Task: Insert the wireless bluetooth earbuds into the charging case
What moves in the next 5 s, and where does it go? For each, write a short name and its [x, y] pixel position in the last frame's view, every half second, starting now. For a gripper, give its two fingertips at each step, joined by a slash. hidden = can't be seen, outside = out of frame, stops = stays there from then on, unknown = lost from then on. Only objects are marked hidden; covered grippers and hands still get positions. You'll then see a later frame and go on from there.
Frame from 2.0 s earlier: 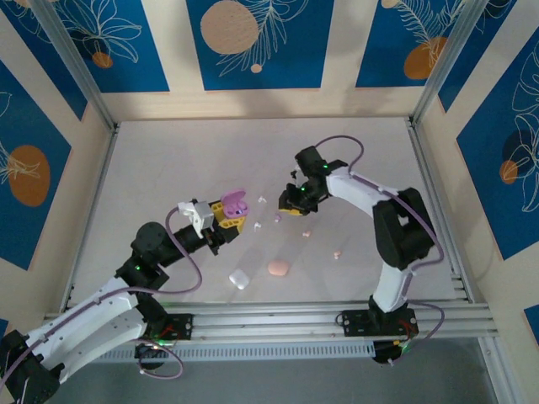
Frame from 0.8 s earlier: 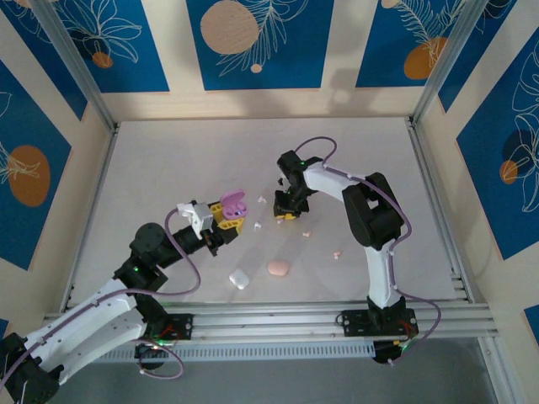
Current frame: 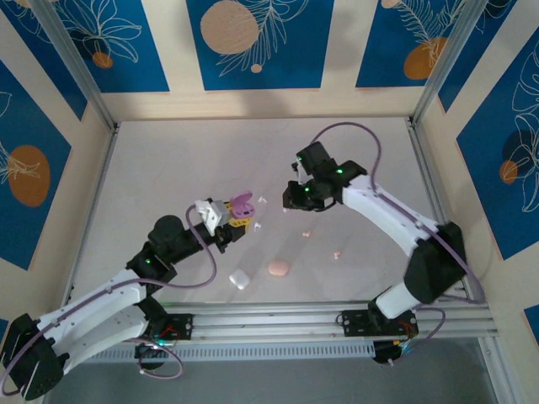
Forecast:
purple charging case: [242, 206] [255, 207] [258, 207] [259, 207] [259, 207] [259, 207] [259, 206] hidden hidden [263, 201] [264, 204]
purple earbud: [286, 209] [275, 210] hidden hidden hidden hidden hidden hidden hidden [259, 206] [260, 208]
robot's left gripper: [243, 208]/[249, 217] [256, 210]/[262, 218] [261, 209]/[267, 218] [261, 209]/[267, 217] [262, 209]/[267, 217] [262, 209]/[267, 217] [263, 208]/[268, 216] stops
robot's right gripper: [286, 205]/[290, 205] [276, 203]/[281, 203] [265, 207]/[269, 207] [260, 207]/[265, 206] [257, 208]/[262, 207] [260, 208]/[266, 208] [258, 208]/[265, 207] [257, 208]/[266, 206] [255, 209]/[264, 207] [259, 204]/[270, 202] [292, 182]/[303, 185]

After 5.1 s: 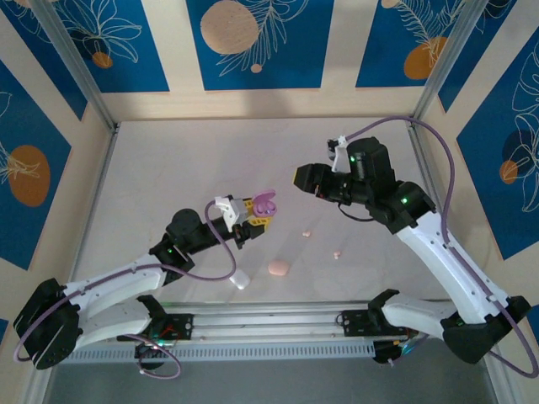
purple charging case: [264, 205] [265, 206] [265, 207] [265, 207] [265, 206] [272, 203] [291, 199] [302, 194] [295, 187] stops
robot's left gripper: [266, 206]/[271, 216] [268, 208]/[272, 218] [267, 206]/[272, 216] [268, 206]/[272, 215] [268, 203]/[273, 213] [263, 201]/[272, 217] [246, 196]/[261, 213] [217, 203]/[245, 212] [205, 198]/[235, 206] [199, 199]/[230, 203] [195, 199]/[225, 204]
robot's right gripper: [293, 177]/[305, 181] [272, 184]/[281, 189] [269, 192]/[278, 197] [266, 204]/[272, 210] [267, 205]/[269, 209] [275, 200]/[277, 204] [303, 191]/[306, 196] [304, 188]/[308, 193] [297, 183]/[300, 187] [297, 186]/[305, 193] [308, 182]/[317, 187]

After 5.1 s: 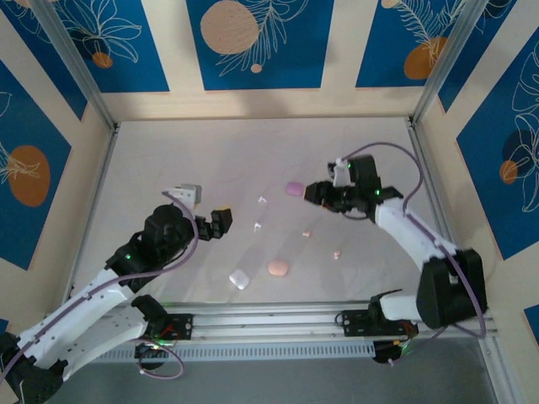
pink charging case: [278, 268] [278, 268] [278, 268] [278, 268] [276, 269] [273, 271] [272, 265] [272, 248] [271, 231] [269, 225] [267, 223]
robot's left gripper: [197, 202]/[227, 207] [201, 206]/[230, 211] [198, 206]/[227, 211] [199, 206]/[228, 211] [199, 207]/[228, 211] [200, 207]/[229, 212] [202, 208]/[231, 213] [218, 208]/[243, 215] [248, 211]/[263, 219] [260, 217]/[268, 222] [265, 218]/[267, 219]
robot's right gripper: [304, 196]/[313, 199] [282, 259]/[292, 247] [272, 267]/[281, 251] [274, 273]/[284, 258] [272, 277]/[280, 263] [270, 279]/[277, 267] [270, 277]/[274, 267] [269, 255]/[274, 244] [268, 235]/[274, 223] [263, 233]/[269, 221] [262, 228]/[267, 217]

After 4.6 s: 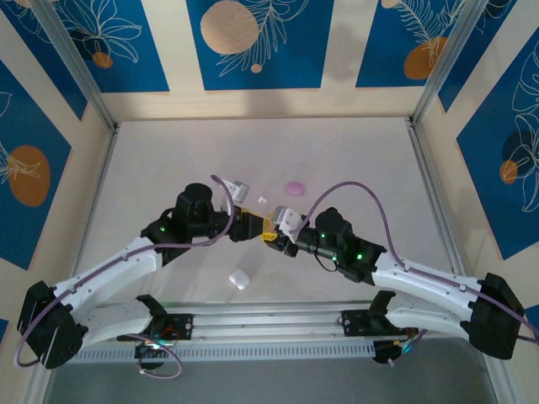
robot's left gripper: [262, 219]/[269, 223] [265, 217]/[267, 219] [263, 214]/[265, 215] [263, 212]/[266, 213] [264, 212]/[266, 212] [260, 210]/[269, 214] [247, 201]/[262, 227] [251, 210]/[258, 229] [258, 217]/[262, 234] [260, 218]/[263, 232] [262, 221]/[264, 236]

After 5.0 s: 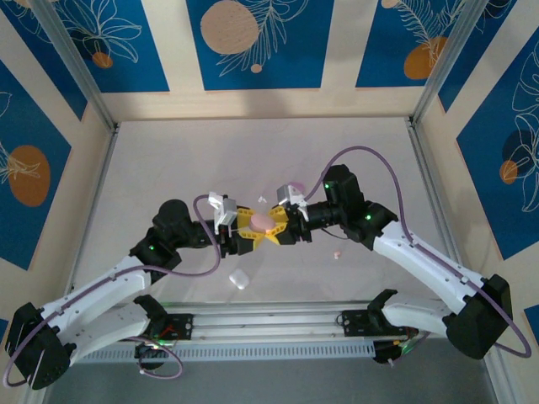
robot's right gripper: [265, 234]/[265, 223] [266, 234]/[265, 223] [266, 237]/[265, 223] [268, 232]/[269, 220] [269, 230]/[271, 218] [268, 227]/[270, 216] [269, 226]/[271, 214] [269, 226]/[271, 213] [270, 216]/[275, 202] [266, 214]/[268, 203] [262, 215]/[262, 212]

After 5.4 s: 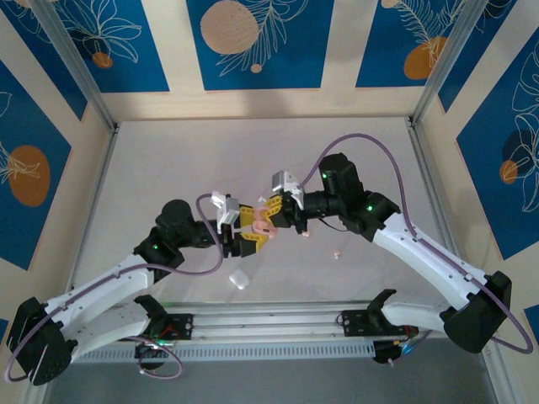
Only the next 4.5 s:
pink charging case: [264, 222] [264, 220] [264, 219] [263, 219] [263, 218] [261, 215] [255, 211] stops
robot's left gripper: [264, 218]/[267, 237] [265, 220]/[268, 234] [265, 220]/[268, 234] [265, 219]/[268, 235] [266, 222]/[267, 232] [263, 221]/[265, 231] [256, 214]/[260, 224] stops
robot's right gripper: [262, 216]/[262, 213] [261, 213]/[262, 209] [261, 212]/[261, 208] [261, 213]/[261, 210] [261, 214]/[262, 205] [298, 189]/[310, 183] [326, 229]/[333, 233] [335, 251]/[344, 257] [334, 250]/[343, 255] [333, 246]/[340, 249]

